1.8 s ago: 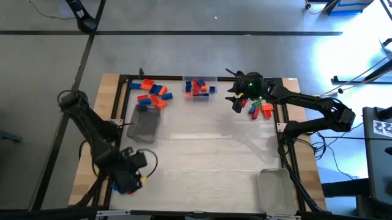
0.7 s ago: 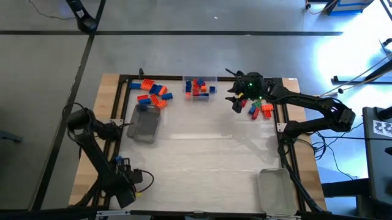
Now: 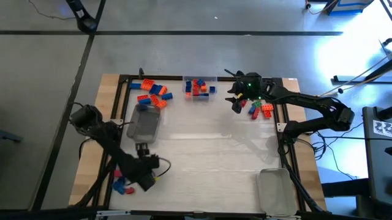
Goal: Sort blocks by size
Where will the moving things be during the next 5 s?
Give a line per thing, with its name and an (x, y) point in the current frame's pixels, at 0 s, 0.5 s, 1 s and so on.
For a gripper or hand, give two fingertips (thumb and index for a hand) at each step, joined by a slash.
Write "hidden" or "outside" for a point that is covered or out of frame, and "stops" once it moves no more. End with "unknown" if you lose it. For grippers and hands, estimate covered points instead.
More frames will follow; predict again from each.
small red block: hidden hidden hidden hidden hidden hidden hidden hidden hidden (192, 98) (195, 84)
robot's left gripper: (150, 154)/(151, 163) (155, 154)/(157, 164) (149, 159)/(154, 167) (150, 158)/(155, 166) (148, 157)/(153, 165) (149, 154)/(154, 162) (149, 155)/(154, 163) (153, 160)/(154, 162) (168, 142)/(169, 145) (191, 103)/(193, 106) (196, 80)/(198, 83)
robot's right gripper: (226, 99)/(228, 92) (225, 100)/(227, 94) (225, 100)/(227, 94) (225, 100)/(227, 94) (225, 100)/(227, 94) (225, 101)/(228, 94) (226, 101)/(228, 95) (226, 101)/(228, 95) (227, 102)/(229, 96) (225, 101)/(228, 94) (218, 95)/(221, 89)

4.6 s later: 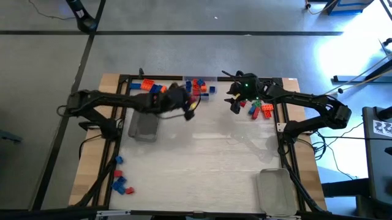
small red block: (192, 98) (195, 84) hidden (188, 87) stops
small red block: (129, 191) (129, 191) (129, 191) (129, 191) (129, 191) hidden hidden hidden hidden hidden (190, 127)
robot's left gripper: (194, 95)/(196, 98) (195, 78)/(197, 81) (190, 81)/(195, 88) (172, 132)/(172, 141) (152, 172)/(153, 180) (133, 186)/(134, 194) (130, 187)/(131, 195) (146, 173)/(146, 178) (154, 160)/(155, 168) (158, 154)/(160, 162) (182, 136)/(183, 143)
robot's right gripper: (225, 99)/(227, 93) (217, 95)/(219, 89) (216, 95)/(218, 89) (213, 109)/(213, 102) (213, 118)/(213, 112) (213, 118)/(213, 111) (213, 118)/(213, 111) (213, 117)/(214, 111) (214, 118)/(215, 111) (211, 122)/(211, 115) (202, 130)/(202, 122)

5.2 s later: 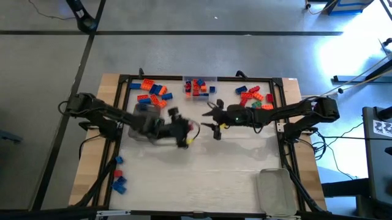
small red block: (190, 127) (195, 96) (201, 86) (200, 83) stops
person's left hand: outside outside outside outside outside outside outside outside (344, 87)/(349, 92) (309, 69)/(313, 74) (253, 59)/(257, 63)
robot's left gripper: (190, 119)/(192, 126) (194, 88)/(197, 95) (203, 81)/(205, 88) (201, 78)/(204, 85) (200, 81)/(203, 87) (174, 115)/(174, 123) (171, 125)/(171, 136) (128, 150)/(133, 159) (116, 156)/(122, 164) (117, 156)/(122, 165) (120, 161)/(123, 168)
robot's right gripper: (201, 121)/(202, 113) (200, 100)/(203, 92) (200, 86)/(204, 79) (202, 83)/(206, 76) (205, 82)/(209, 76) (206, 119)/(207, 112) (207, 138)/(207, 130) stops

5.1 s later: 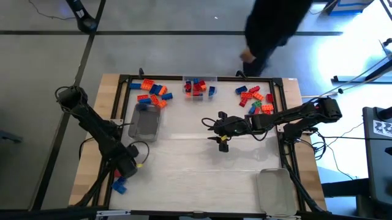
small blue block: hidden hidden hidden hidden hidden (163, 142) (172, 126) (186, 98) (195, 81) hidden (193, 93)
person's left hand: (241, 57)/(245, 62) (205, 47)/(208, 52) (175, 38)/(179, 42) outside outside outside outside outside (58, 147)/(54, 154) (58, 173)/(53, 183) (58, 176)/(53, 186)
robot's left gripper: (122, 162)/(125, 169) (124, 161)/(127, 167) (125, 162)/(130, 171) (129, 159)/(135, 166) (130, 161)/(133, 165) (154, 154)/(156, 159) (178, 118)/(180, 124) (189, 91)/(192, 96) (190, 81)/(193, 86) (185, 89)/(190, 97) (165, 130)/(165, 140)

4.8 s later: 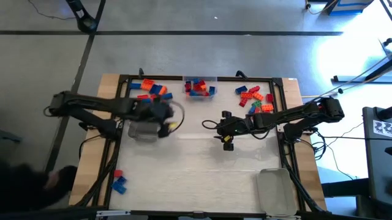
small red block: (118, 174) hidden hidden hidden hidden hidden hidden (179, 116) (192, 89) (193, 87) (194, 86)
small blue block: (121, 180) hidden hidden hidden hidden hidden (130, 180) stops
robot's left gripper: (174, 113)/(176, 122) (148, 150)/(148, 160) (123, 170)/(125, 179) (118, 168)/(118, 178) (120, 170)/(119, 179) (122, 170)/(122, 174) (145, 155)/(145, 160) (180, 112)/(182, 117) (193, 87)/(195, 91) (193, 79)/(197, 86) (189, 92)/(192, 102)
robot's right gripper: (214, 137)/(214, 129) (214, 137)/(214, 129) (214, 137)/(214, 129) (214, 137)/(214, 129) (214, 137)/(214, 129) (214, 137)/(214, 129) (214, 136)/(214, 128) (211, 126)/(213, 119) (208, 119)/(212, 112) (205, 119)/(209, 112) (204, 121)/(207, 114)

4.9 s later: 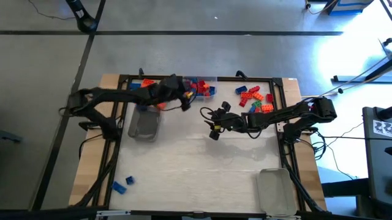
small blue block: (130, 180) (130, 180) hidden hidden hidden hidden (164, 138) (183, 102) (184, 97) (186, 92) (186, 90)
robot's left gripper: (190, 86)/(194, 95) (172, 132)/(170, 143) (139, 169)/(139, 180) (128, 176)/(130, 187) (128, 173)/(131, 182) (134, 178)/(135, 183) (168, 132)/(169, 138) (190, 90)/(192, 95) (191, 81)/(195, 87) (184, 92)/(186, 101) (165, 139)/(162, 149)

